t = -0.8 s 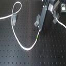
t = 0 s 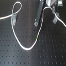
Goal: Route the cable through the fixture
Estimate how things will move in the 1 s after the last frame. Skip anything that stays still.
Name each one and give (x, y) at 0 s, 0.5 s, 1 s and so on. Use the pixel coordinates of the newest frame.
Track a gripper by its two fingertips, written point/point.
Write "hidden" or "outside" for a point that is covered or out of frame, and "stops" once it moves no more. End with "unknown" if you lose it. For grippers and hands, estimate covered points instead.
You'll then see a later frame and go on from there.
robot gripper: (53, 13)/(55, 12) (55, 12)/(56, 11) (55, 11)/(56, 10)

